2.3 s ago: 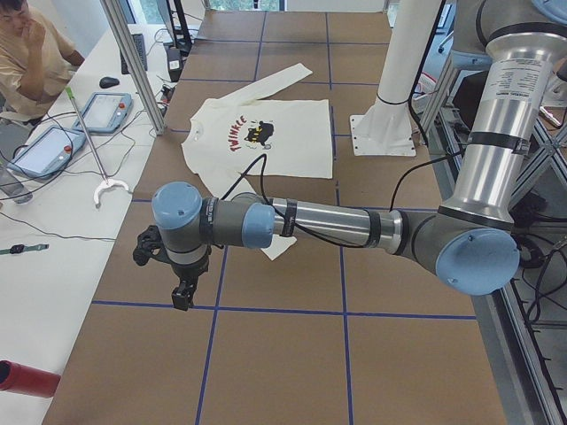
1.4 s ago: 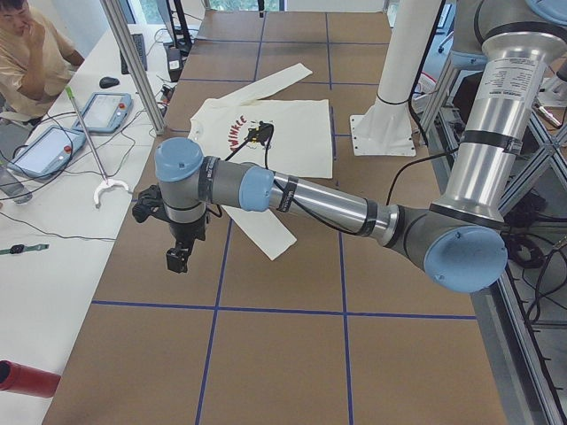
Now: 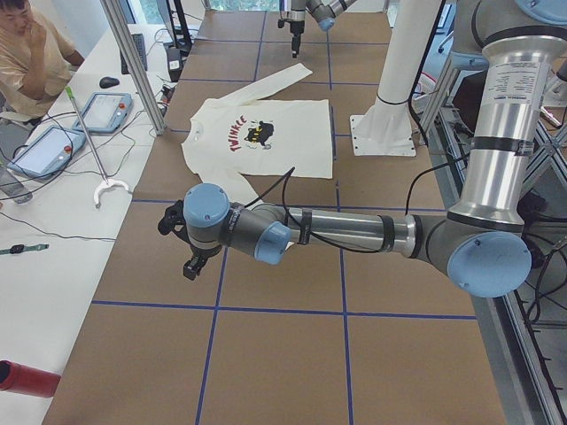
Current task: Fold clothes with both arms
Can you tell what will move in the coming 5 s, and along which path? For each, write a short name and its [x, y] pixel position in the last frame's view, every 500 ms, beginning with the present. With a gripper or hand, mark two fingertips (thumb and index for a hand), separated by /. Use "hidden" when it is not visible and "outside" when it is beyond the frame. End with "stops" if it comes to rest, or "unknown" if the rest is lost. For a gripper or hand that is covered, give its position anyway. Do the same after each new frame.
person's hand: [30, 29]/[34, 22] [30, 30]/[33, 23] [29, 31]/[32, 24] [32, 32]/[35, 27] [35, 34]/[40, 30] [36, 40]/[41, 36] [36, 43]/[41, 39] [35, 43]/[40, 39] [27, 36]/[32, 30] [18, 30]/[24, 21] [13, 26]/[19, 16]
robot's left gripper: [197, 272]/[216, 245] [200, 268]/[219, 241] [201, 267]/[219, 240] [202, 267]/[220, 240] [203, 262]/[221, 235] [203, 259]/[221, 232] [202, 251]/[220, 224] [201, 240]/[219, 213] [220, 223]/[233, 197] [243, 223]/[250, 199] [259, 240]/[266, 216]
robot's right gripper: [295, 59]/[297, 56] [296, 66]/[301, 63] [297, 67]/[300, 65] [299, 67]/[299, 66] [279, 71]/[279, 71] [243, 90]/[244, 90] [231, 126]/[232, 126] [250, 150]/[251, 149] [246, 154]/[252, 148] [229, 127]/[239, 120] [227, 92]/[236, 86]

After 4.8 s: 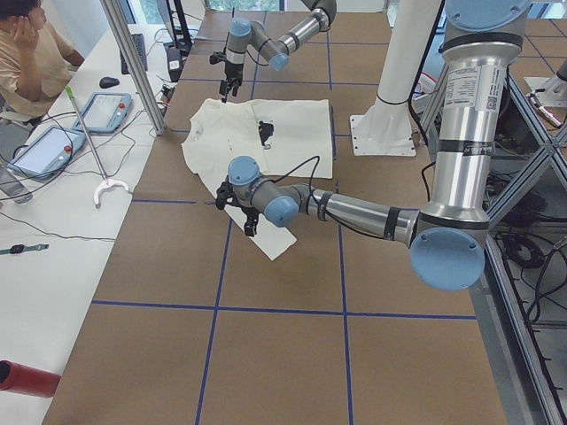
cream long-sleeved shirt: [253, 150] [253, 150] [253, 150] [253, 150] [253, 150] [253, 150] [253, 150] [254, 148] [254, 146] [255, 142] [257, 138]
robot's left gripper: [254, 232]/[260, 209] [264, 244]/[270, 221] [275, 256]/[281, 231] [271, 263]/[276, 239] [265, 260]/[270, 236] [270, 262]/[275, 240] [272, 260]/[275, 246] [272, 250]/[272, 250] [267, 196]/[267, 196] [258, 120]/[258, 120] [260, 92]/[260, 92]
robot's right gripper: [225, 104]/[234, 98] [232, 86]/[240, 81] [235, 70]/[243, 66] [237, 68]/[245, 63] [239, 69]/[245, 64] [240, 72]/[247, 67] [241, 72]/[248, 67] [241, 72]/[248, 67] [242, 71]/[249, 66] [251, 65]/[257, 59] [252, 61]/[257, 55]

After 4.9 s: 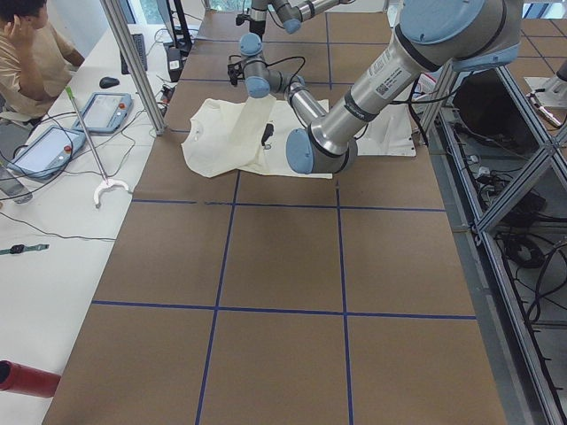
person's hand: [8, 27]/[15, 16] [7, 26]/[14, 15] [7, 26]/[14, 17] [24, 34]/[31, 26] [44, 43]/[52, 38] [60, 51]/[67, 47] [38, 43]/[37, 43] [21, 38]/[12, 39] [18, 42]/[8, 42] [15, 45]/[4, 44] [15, 46]/[5, 45]
robot's left gripper: [258, 93]/[258, 92] [267, 90]/[266, 89] [265, 92]/[263, 83] [257, 115]/[255, 104] [262, 135]/[262, 123] [267, 143]/[267, 131] [268, 145]/[267, 132] [268, 146]/[268, 132] [268, 144]/[268, 131] [282, 150]/[280, 137] [313, 174]/[310, 163]
robot's right gripper: [252, 61]/[257, 56] [252, 61]/[257, 55] [252, 61]/[256, 56] [260, 75]/[266, 71] [301, 95]/[308, 91] [324, 101]/[330, 96] [322, 104]/[328, 98] [322, 105]/[327, 99] [324, 104]/[325, 103] [324, 99]/[324, 99] [322, 97]/[322, 97]

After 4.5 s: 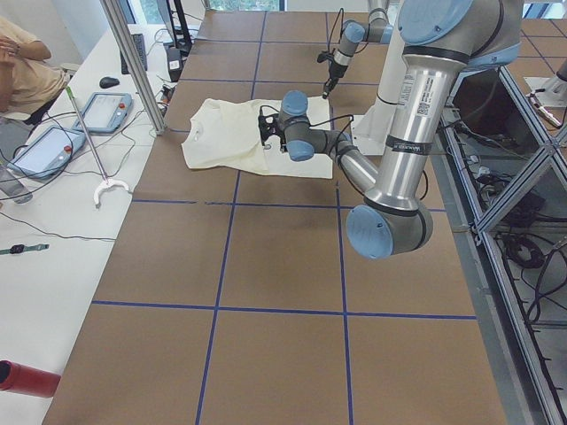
cream long-sleeved shirt: [258, 137] [258, 137] [258, 137] [259, 136] [259, 136] [259, 136] [259, 136] [259, 136] [259, 136] [259, 136] [269, 132]
robot's left gripper: [281, 150]/[279, 136] [313, 174]/[309, 163] [326, 180]/[322, 170] [330, 180]/[326, 171] [331, 174]/[330, 173] [331, 172]/[331, 172] [336, 178]/[331, 170] [335, 181]/[331, 173] [332, 179]/[331, 177] [330, 171]/[330, 171] [342, 152]/[342, 152]
robot's right gripper: [324, 100]/[324, 99] [322, 97]/[322, 97] [321, 97]/[321, 96] [321, 97]/[321, 97] [321, 97]/[321, 97] [321, 97]/[321, 97] [321, 97]/[321, 97] [321, 97]/[321, 97] [321, 97]/[321, 97] [321, 96]/[321, 96] [332, 91]/[333, 91]

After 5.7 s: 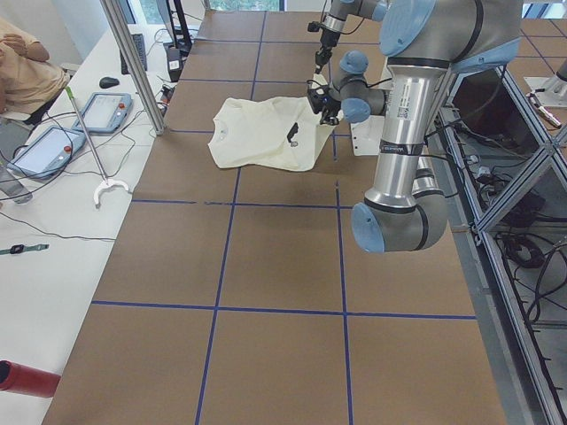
cream long-sleeved shirt: [272, 131] [261, 131] [251, 132] [251, 133] [250, 135] [250, 135] [250, 135] [250, 135] [250, 135] [250, 135] [260, 130]
person's hand: [14, 41]/[3, 38] [15, 41]/[3, 39] [15, 42]/[4, 40] [15, 42]/[4, 40] [16, 42]/[5, 40] [19, 41]/[9, 39] [23, 40]/[13, 39] [50, 47]/[47, 48] [83, 58]/[89, 61] outside outside
robot's left gripper: [320, 123]/[320, 123] [262, 133]/[262, 133] [227, 154]/[227, 153] [220, 162]/[220, 162] [216, 169]/[216, 168] [212, 172]/[212, 165] [211, 170]/[211, 163] [211, 169]/[211, 162] stops
robot's right gripper: [316, 75]/[316, 75] [267, 81]/[267, 81] [238, 87]/[239, 87] [233, 93]/[233, 93] [231, 95]/[233, 94] [234, 92]/[239, 90] [260, 88]/[266, 86] [274, 94]/[281, 91] [278, 100]/[285, 96] stops

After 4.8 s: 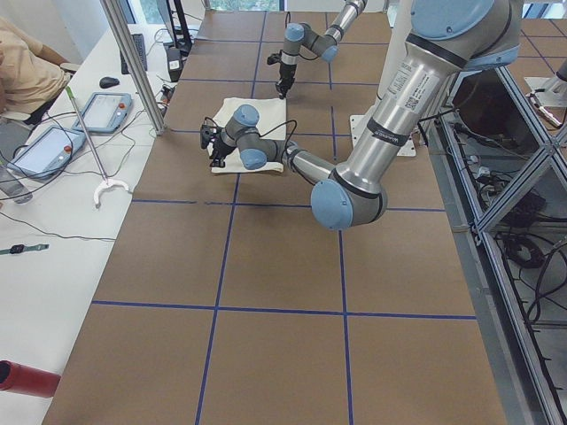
cream long-sleeved shirt: [250, 135] [271, 125] [292, 116] [308, 110] [308, 111] [308, 112] [308, 112] [308, 112] [300, 116] [291, 120] [286, 122]
robot's left gripper: [212, 166]/[211, 159] [213, 159]/[213, 152] [222, 147]/[222, 140] [230, 143]/[230, 134] [250, 136]/[249, 126] [291, 136]/[288, 126] [306, 146]/[302, 137] [306, 149]/[303, 140] [302, 148]/[301, 147] [279, 149]/[279, 147] [230, 140]/[230, 139]
robot's right gripper: [281, 100]/[284, 99] [285, 95]/[285, 95] [326, 76]/[327, 76] [353, 74]/[353, 73] [318, 80]/[324, 77] [273, 78]/[282, 75] [254, 78]/[265, 75] [251, 78]/[262, 75] stops

